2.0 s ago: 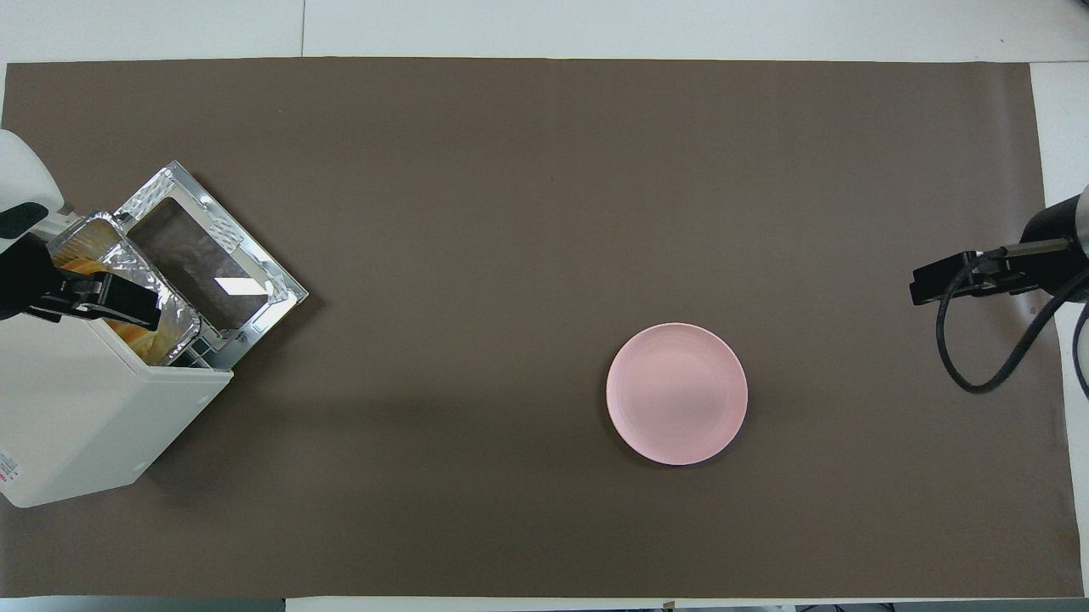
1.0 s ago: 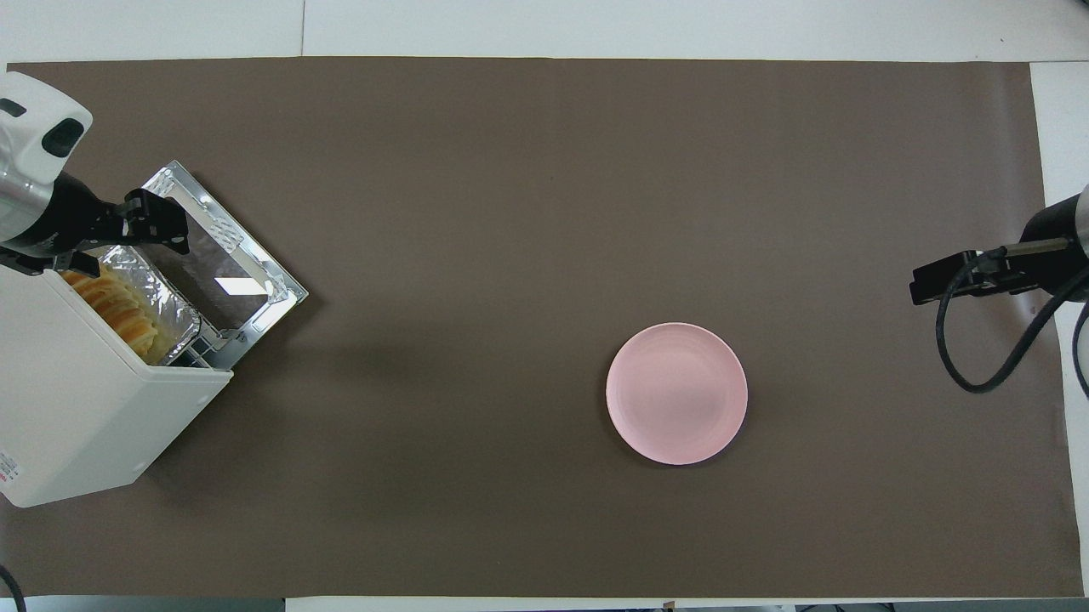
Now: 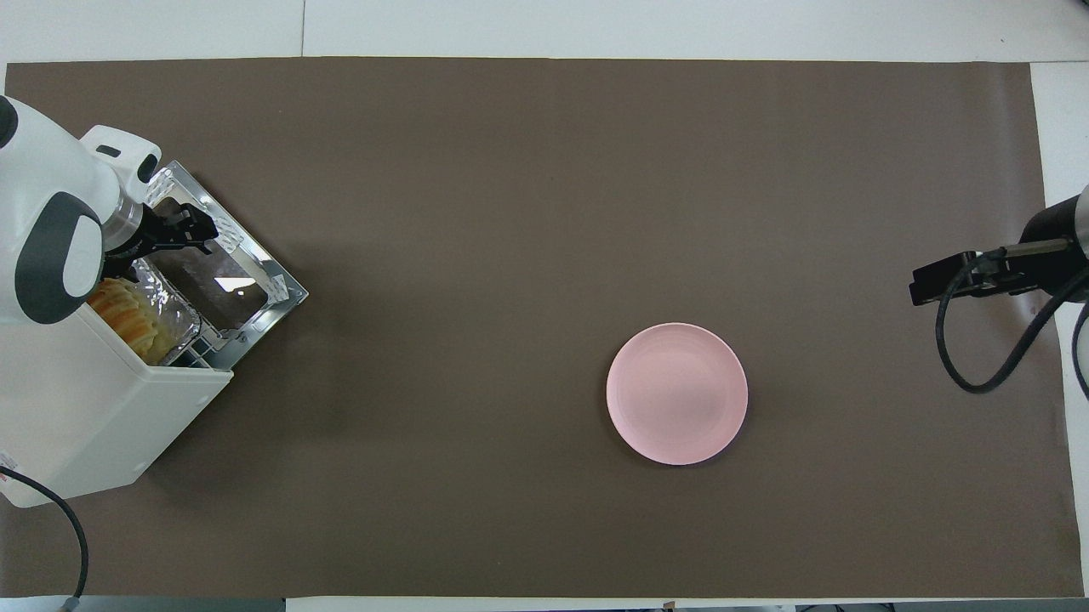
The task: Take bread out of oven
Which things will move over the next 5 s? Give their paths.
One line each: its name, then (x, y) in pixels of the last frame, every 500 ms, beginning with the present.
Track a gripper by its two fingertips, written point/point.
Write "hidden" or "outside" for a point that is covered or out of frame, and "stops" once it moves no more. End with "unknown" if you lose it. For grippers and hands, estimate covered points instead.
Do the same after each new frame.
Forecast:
foil tray: (128, 296) (137, 293) (217, 258) (397, 297) (439, 318) (447, 323) stops
golden ridged bread: (116, 306) (124, 301) (208, 250) (384, 285) (428, 308) (437, 313) stops
robot's left gripper: (199, 245)/(132, 272) (186, 267)/(169, 274) (266, 218)/(265, 218) (449, 285)/(449, 285) (488, 313)/(483, 313) (469, 276)/(407, 276) (245, 278)/(159, 289) (168, 327)/(73, 338) (183, 320)/(92, 330) (192, 315)/(104, 327) (184, 304)/(94, 316)
robot's right gripper: (1009, 284)/(918, 294) (1009, 284)/(918, 294) (1009, 284)/(918, 294) (1009, 284)/(918, 294) (1009, 284)/(919, 294) (1005, 302)/(916, 312) (977, 302)/(886, 309) (733, 300)/(655, 294) (577, 323)/(512, 308) (558, 305)/(496, 291) (545, 301)/(483, 296)

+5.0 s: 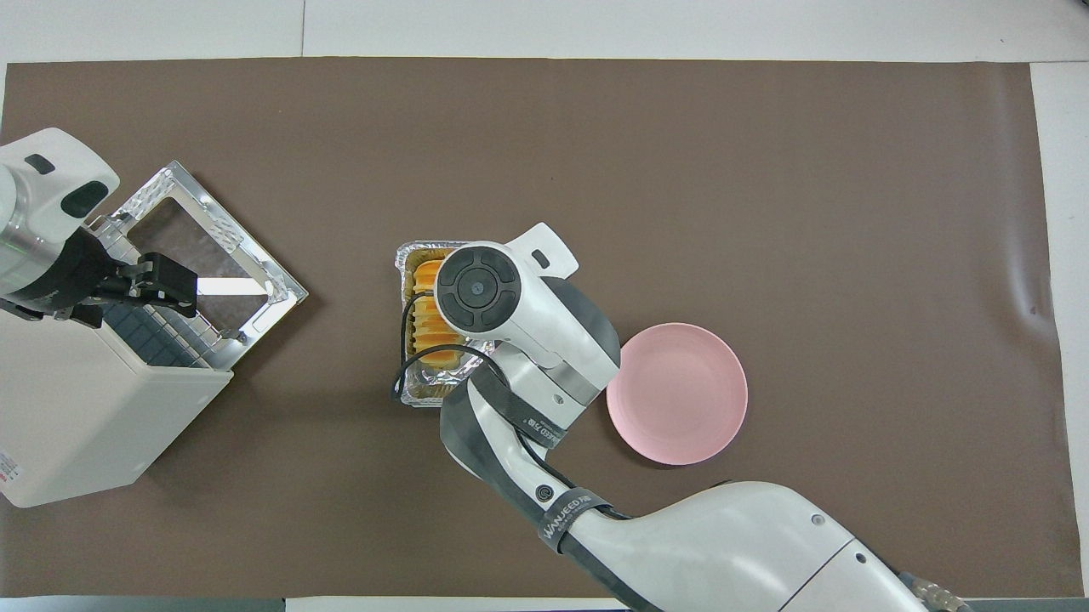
foil tray: (447, 323) (447, 323) (460, 325) (476, 310) (534, 263) (615, 214) (661, 193) (669, 192) stops
golden ridged bread: (437, 313) (437, 313) (448, 314) (465, 301) (522, 256) (602, 208) (643, 188) stops
robot's right gripper: (545, 301)/(483, 295) (544, 305)/(485, 307) (515, 318)/(503, 318) (507, 316)/(506, 316) (582, 246)/(580, 246) (667, 194)/(666, 194) (704, 189)/(703, 189) (731, 194)/(695, 194) (741, 187)/(678, 187) (713, 190)/(652, 190) (699, 191)/(642, 192)

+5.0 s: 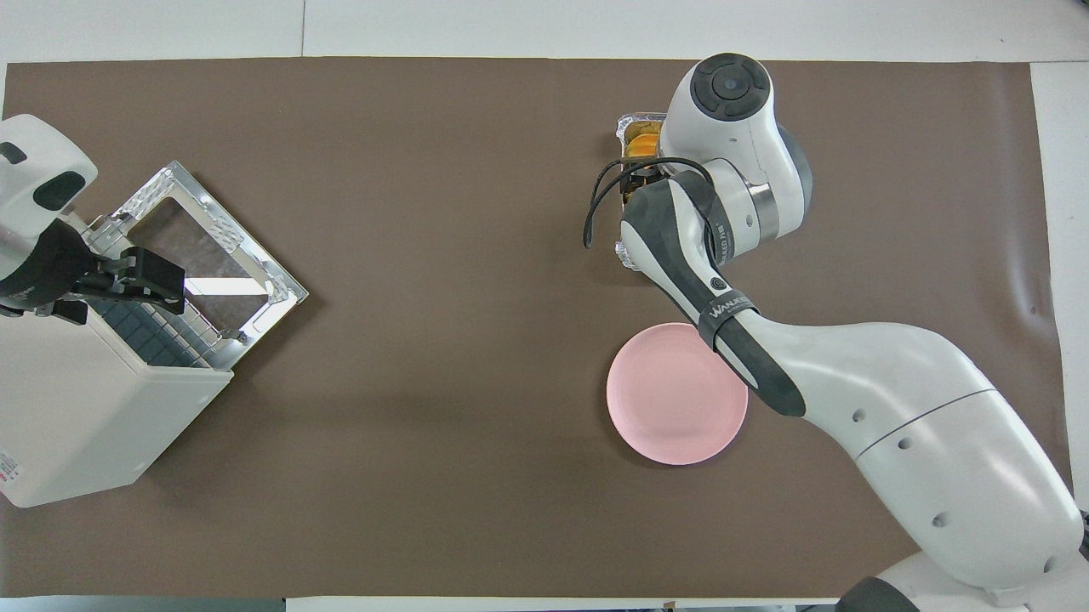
foil tray: (669, 192) (680, 185) (685, 182) stops
golden ridged bread: (648, 187) (662, 181) (671, 175) (680, 168) (692, 182) (704, 260) (686, 327) (664, 371) (652, 373) stops
robot's right gripper: (700, 191)/(641, 192) (678, 189)/(662, 190) (681, 186)/(674, 186) (686, 180)/(679, 179) (694, 182)/(686, 182) (727, 293)/(718, 292) (718, 376)/(710, 376) (666, 385)/(659, 385) (664, 384)/(656, 384) (692, 371)/(636, 367) (853, 271)/(775, 270)

